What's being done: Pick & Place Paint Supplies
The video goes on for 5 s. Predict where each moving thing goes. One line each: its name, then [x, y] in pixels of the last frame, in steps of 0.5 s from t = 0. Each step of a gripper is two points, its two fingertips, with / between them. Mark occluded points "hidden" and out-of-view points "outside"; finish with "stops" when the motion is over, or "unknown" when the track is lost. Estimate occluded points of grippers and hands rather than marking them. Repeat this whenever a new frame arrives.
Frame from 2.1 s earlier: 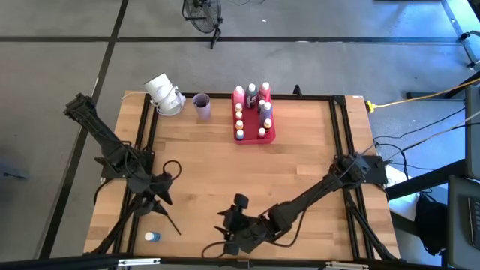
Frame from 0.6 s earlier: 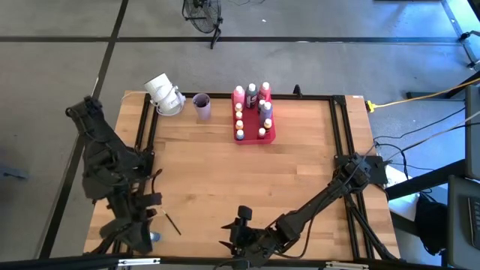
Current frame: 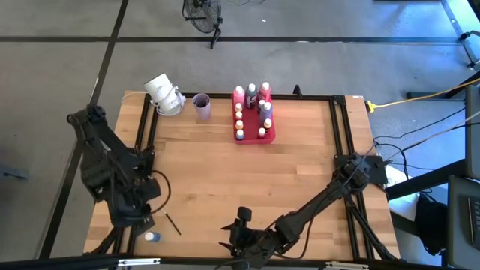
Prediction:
robot's left gripper: [149, 216]/[149, 217] [142, 212]/[142, 212] [141, 223]/[141, 223] [140, 225]/[140, 226] [144, 226]/[144, 226] [141, 228]/[141, 235] [146, 231]/[144, 241] [146, 227]/[145, 236] [145, 233]/[143, 243] [147, 232]/[145, 242] [148, 231]/[147, 241]
robot's right gripper: [220, 242]/[222, 229] [215, 237]/[217, 224] [209, 221]/[211, 209] [210, 216]/[213, 205] [211, 216]/[214, 205] [211, 219]/[214, 207] [212, 226]/[214, 214] stops

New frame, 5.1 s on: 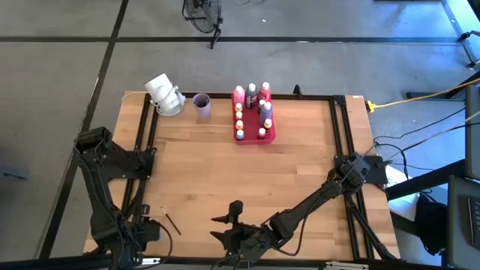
robot's left gripper: [149, 231]/[147, 241] [150, 229]/[148, 243] [149, 227]/[147, 240] [150, 229]/[148, 243] [152, 229]/[149, 242] [152, 230]/[150, 241] [151, 231]/[150, 239] [154, 226]/[153, 234] [171, 210]/[169, 219] [184, 199]/[182, 208] [194, 203]/[192, 213]
robot's right gripper: [211, 231]/[212, 218] [211, 232]/[211, 220] [211, 232]/[211, 220] [211, 232]/[211, 220] [211, 234]/[211, 221] [211, 234]/[211, 221] [210, 234]/[211, 221] [210, 234]/[211, 221] [201, 224]/[203, 211] [205, 226]/[208, 213] [198, 217]/[201, 204]

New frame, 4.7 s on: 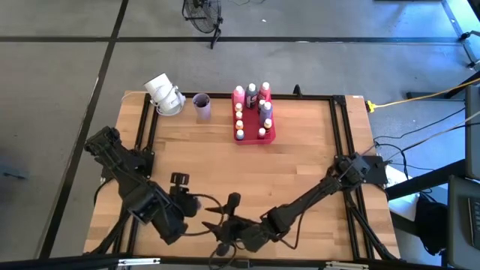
small blue paint bottle with white cap: hidden hidden hidden [216, 224] [222, 227] [220, 228] [205, 217] [198, 207] [195, 204] [194, 199] [193, 193]
robot's left gripper: [190, 200]/[188, 209] [195, 203]/[193, 212] [197, 203]/[195, 212] [205, 215]/[201, 226] [202, 215]/[199, 226] [187, 184]/[186, 194] [181, 198]/[178, 208] [180, 189]/[176, 197] [192, 192]/[188, 200] [196, 190]/[190, 202] [198, 187]/[190, 202]
robot's right gripper: [202, 221]/[206, 209] [196, 217]/[198, 203] [195, 213]/[197, 206] [205, 219]/[206, 213] [223, 227]/[225, 221] [221, 221]/[223, 216] [203, 210]/[204, 205] [195, 210]/[196, 204] [193, 204]/[193, 198] [194, 204]/[195, 199] [193, 199]/[194, 193]

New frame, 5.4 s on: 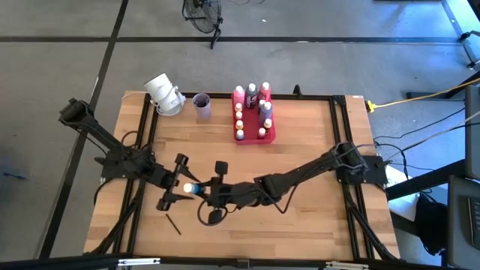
small blue paint bottle with white cap: [192, 188] [192, 187] [192, 186] [195, 183] [198, 178] [200, 178] [201, 180] [202, 182] [202, 182] [203, 182] [211, 178]
robot's left gripper: [200, 183]/[194, 199] [202, 179]/[198, 196] [203, 180]/[200, 192] [204, 180]/[203, 187] [207, 173]/[207, 179] [206, 176]/[206, 182] [209, 176]/[209, 182] [209, 178]/[209, 184] stops
robot's right gripper: [192, 190]/[193, 184] [192, 188]/[193, 183] [192, 188]/[193, 183] [194, 192]/[196, 179] [204, 196]/[209, 181] [204, 193]/[211, 178] [197, 192]/[202, 176] [197, 187]/[201, 176] stops

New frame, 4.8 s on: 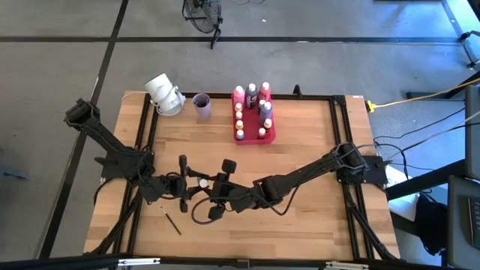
small blue paint bottle with white cap: [203, 182] [223, 173] [243, 164] [261, 156] hidden [309, 127] [296, 130] [284, 132] [279, 132] [273, 133] [271, 133]
robot's left gripper: [209, 177]/[209, 187] [208, 173]/[209, 187] [196, 165]/[199, 178] [197, 168]/[197, 182] [199, 169]/[198, 182] [199, 169]/[198, 182] [201, 162]/[201, 174] [201, 165]/[200, 178] stops
robot's right gripper: [199, 186]/[201, 179] [207, 182]/[209, 176] [225, 173]/[229, 168] [259, 153]/[264, 148] [264, 148]/[269, 144] [293, 127]/[298, 123] [288, 133]/[292, 129] [271, 130]/[275, 126] [269, 129]/[273, 125] stops

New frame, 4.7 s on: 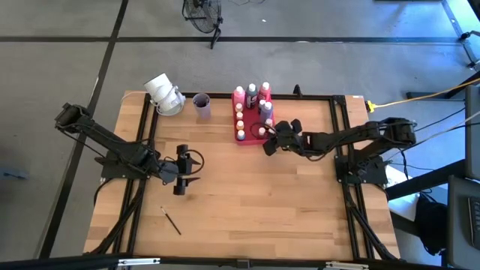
robot's left gripper: [201, 165]/[200, 178] [201, 165]/[201, 178] [201, 165]/[201, 178] [201, 166]/[201, 178] [198, 184]/[193, 196] [172, 204]/[167, 215] [164, 212]/[160, 222] [167, 223]/[160, 232] [163, 219]/[154, 229] [158, 201]/[151, 211] [164, 207]/[157, 217]
robot's right gripper: [268, 132]/[272, 129] [267, 133]/[271, 130] [264, 135]/[272, 129] [264, 132]/[273, 126] [263, 134]/[272, 126] [259, 149]/[265, 139] [257, 171]/[260, 158] [256, 180]/[258, 167] stops

